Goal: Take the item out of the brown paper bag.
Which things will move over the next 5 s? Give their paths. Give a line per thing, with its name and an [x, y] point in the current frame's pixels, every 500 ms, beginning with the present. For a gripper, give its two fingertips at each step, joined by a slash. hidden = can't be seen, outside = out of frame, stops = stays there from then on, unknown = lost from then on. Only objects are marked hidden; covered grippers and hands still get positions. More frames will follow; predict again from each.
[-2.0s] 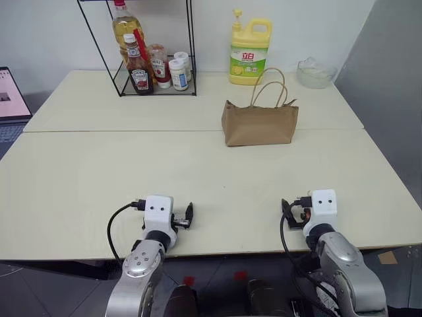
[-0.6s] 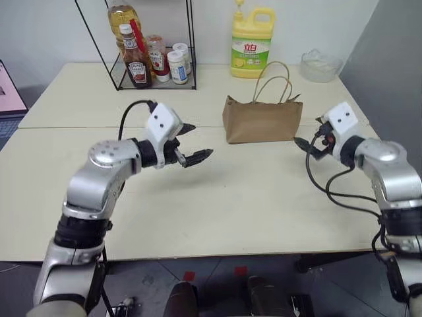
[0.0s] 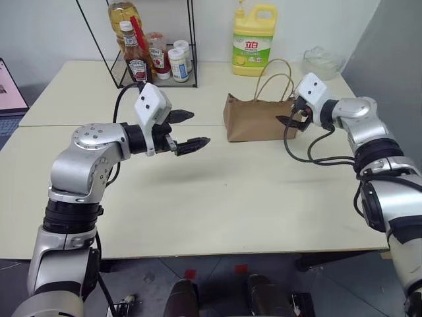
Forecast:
brown paper bag: [262, 118] [260, 118] [257, 119] [256, 119] [256, 119] [256, 119] [256, 119] [257, 118] [248, 115] [231, 108] [187, 92]
left gripper: [210, 139]/[194, 114] [212, 138]/[194, 113] [212, 138]/[194, 114] [211, 137]/[192, 112] [211, 137]/[192, 113] [210, 136]/[192, 112] [208, 137]/[189, 114] [207, 137]/[189, 114] [200, 141]/[181, 118] [173, 155]/[150, 136] [171, 164]/[148, 147]
right gripper: [276, 117]/[294, 99] [274, 120]/[289, 103] [278, 111]/[284, 105] [276, 106]/[280, 103] [275, 106]/[279, 101] [271, 116]/[284, 97] [260, 103]/[275, 88] [270, 89]/[273, 87] [254, 74]/[256, 71] [226, 63]/[228, 61] [192, 40]/[194, 37]

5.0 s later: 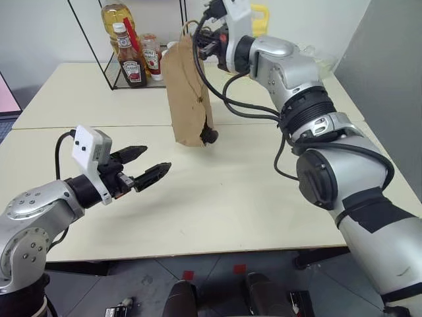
brown paper bag: [187, 92] [184, 99] [185, 130] [198, 138] [203, 147] [205, 153] [209, 155] [214, 155] [219, 154] [220, 160] [222, 168]
left gripper: [171, 164]/[148, 147] [167, 167]/[142, 151] [154, 172]/[127, 155] [158, 167]/[132, 150] [162, 165]/[137, 148] [163, 167]/[139, 149] [168, 163]/[145, 146] [174, 141]/[153, 119] [179, 106]/[160, 81] [196, 133]/[183, 107] [209, 170]/[204, 142]
right gripper: [192, 40]/[194, 37] [173, 44]/[175, 42] [158, 77]/[161, 74] [197, 94]/[200, 91] [206, 112]/[208, 109] [206, 127]/[208, 123] [218, 136]/[222, 121] [237, 151]/[248, 129] [258, 167]/[280, 147] [260, 180]/[281, 159] [266, 197]/[285, 173]

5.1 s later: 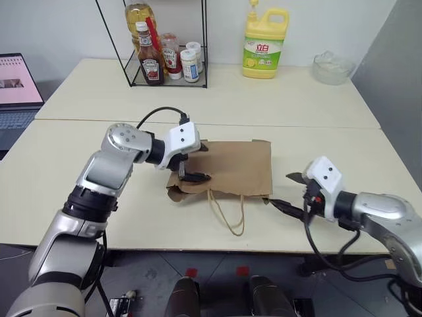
brown paper bag: [222, 170] [226, 186] [228, 181] [224, 188] [226, 188] [226, 188] [226, 188] [226, 188] [225, 179] [225, 172] [225, 171]
left gripper: [211, 178]/[208, 149] [214, 203]/[214, 172] [215, 198]/[216, 167] [198, 210]/[213, 176] [204, 240]/[224, 209] [220, 235]/[235, 203] [225, 222]/[236, 200] [229, 209]/[236, 198] [235, 182]/[236, 179] [237, 167]/[237, 164] [237, 165]/[237, 162]
right gripper: [268, 200]/[286, 176] [284, 211]/[297, 186] [283, 217]/[295, 190] [281, 233]/[289, 201] [281, 253]/[284, 217] [280, 258]/[284, 223] [281, 258]/[284, 222] [283, 257]/[284, 220] [274, 249]/[273, 211] [254, 237]/[253, 199] [233, 232]/[232, 205]

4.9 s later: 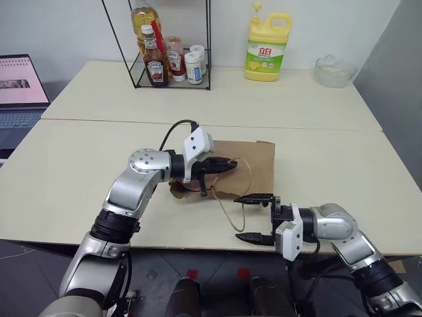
left gripper: [237, 165]/[237, 162] [237, 162]/[237, 159] [236, 154]/[236, 151] [237, 141]/[237, 139] [233, 121]/[233, 118] [237, 111]/[236, 108] stops
right gripper: [235, 235]/[233, 201] [230, 225]/[230, 216] [232, 225]/[232, 223] [233, 224]/[233, 222] [234, 229]/[234, 227] [240, 230]/[240, 225] [261, 231]/[261, 199] [245, 201]/[246, 175] [210, 172]/[210, 167] [218, 174]/[221, 170] [223, 183]/[229, 164]

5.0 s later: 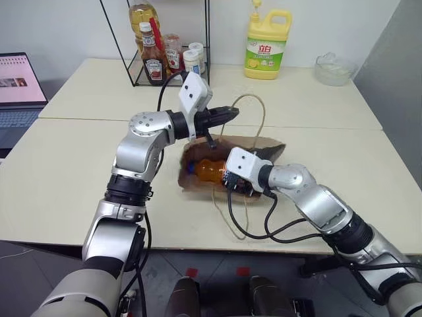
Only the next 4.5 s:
brown paper bag: [230, 168] [233, 171] [231, 168] [226, 166] [226, 163] [227, 163] [224, 162] [222, 162] [222, 160] [221, 158]
orange soda bottle: [220, 172] [222, 174] [219, 174] [217, 171] [252, 116] [297, 63] [300, 106] [303, 149] [304, 158] [304, 158]
left gripper: [239, 112]/[238, 109] [241, 112]/[240, 109] [240, 111]/[239, 109] [236, 113]/[235, 110] [234, 113]/[233, 110] [234, 113]/[233, 111] [233, 114]/[232, 112] [233, 115]/[232, 113] [213, 107]/[199, 94] [187, 105]/[165, 92]
right gripper: [223, 183]/[229, 164] [226, 186]/[231, 165] [226, 187]/[231, 164] [225, 188]/[234, 158] [249, 143]/[269, 113] [284, 94]/[315, 73] [292, 126]/[316, 107] [299, 159]/[317, 142] [306, 156]/[330, 143] [305, 157]/[334, 146]

